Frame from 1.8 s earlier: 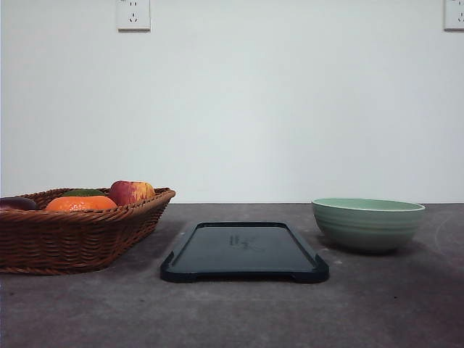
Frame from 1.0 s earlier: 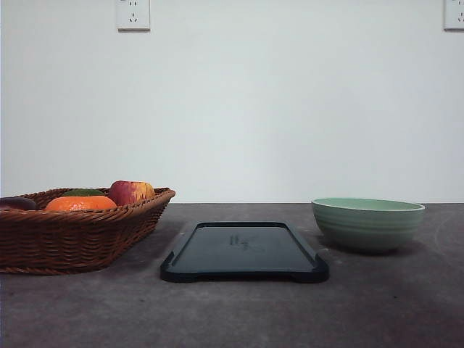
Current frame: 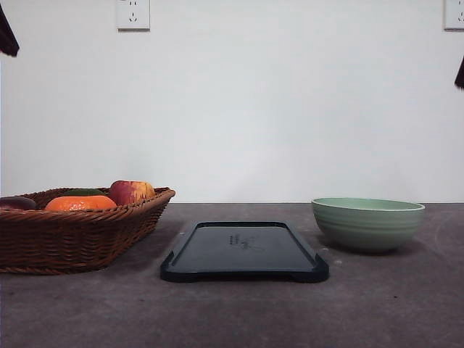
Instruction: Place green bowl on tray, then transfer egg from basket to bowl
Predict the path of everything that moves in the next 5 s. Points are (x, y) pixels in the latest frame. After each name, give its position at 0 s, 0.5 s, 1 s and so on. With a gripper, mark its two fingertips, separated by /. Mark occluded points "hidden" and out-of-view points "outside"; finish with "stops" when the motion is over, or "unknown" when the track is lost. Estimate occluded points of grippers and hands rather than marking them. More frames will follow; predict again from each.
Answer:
green bowl: (368, 225) (368, 225) (368, 225) (368, 225) (370, 223) (366, 192) (350, 156) (288, 182) (238, 204) (235, 214) (234, 220)
robot's left gripper: (20, 58)/(21, 57) (11, 68)/(39, 55) stops
robot's right gripper: (454, 104)/(454, 104) (438, 103)/outside (425, 108)/(454, 116) (402, 188)/(428, 195) (412, 232)/(412, 232) (416, 205)/(417, 205) (344, 128)/(344, 128) (275, 168)/(275, 168) (268, 217)/(269, 217) (258, 216)/(274, 219) (259, 121)/(275, 125)

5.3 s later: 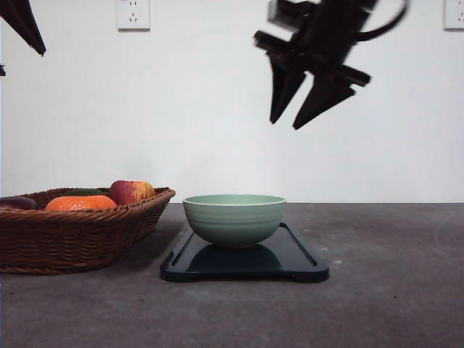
brown egg: hidden hidden hidden hidden hidden hidden hidden hidden (91, 140) (174, 111) (203, 162)
robot's left gripper: (11, 68)/(39, 55) (11, 68)/(39, 55) (16, 73)/(44, 58) (51, 161)/(82, 156) (82, 200)/(109, 198) (83, 231)/(111, 229) (88, 231)/(103, 230) (82, 229)/(98, 228) (94, 141)/(108, 139) (198, 95)/(211, 89) (228, 145)/(241, 143)
robot's right gripper: (265, 124)/(280, 128) (334, 104)/(352, 111) (396, 107)/(416, 114) (394, 104)/(414, 110) stops

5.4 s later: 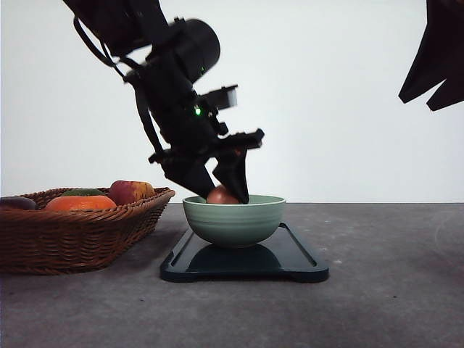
brown egg: (224, 199) (225, 209) hidden hidden hidden hidden hidden hidden hidden hidden hidden
robot's left gripper: (235, 205)/(248, 205) (238, 222)/(252, 221) (236, 215)/(263, 214) (221, 170)/(246, 164) (161, 136)/(188, 125) (33, 157)/(66, 142) (21, 146)/(21, 146) (14, 140)/(14, 140) outside outside outside
robot's right gripper: (396, 103)/(416, 110) (396, 103)/(416, 110) (396, 103)/(416, 110) (396, 103)/(416, 110) (396, 103)/(416, 110) (396, 104)/(417, 111) (411, 117)/(412, 117) stops

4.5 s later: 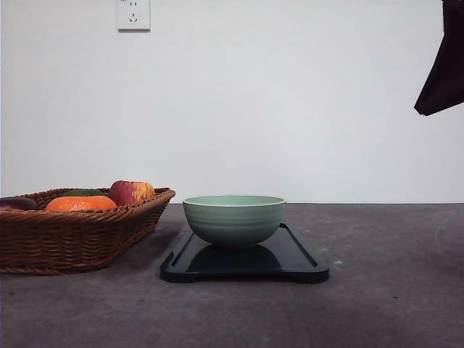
robot's right gripper: (409, 114)/(411, 115) (409, 114)/(411, 115) outside outside outside stops

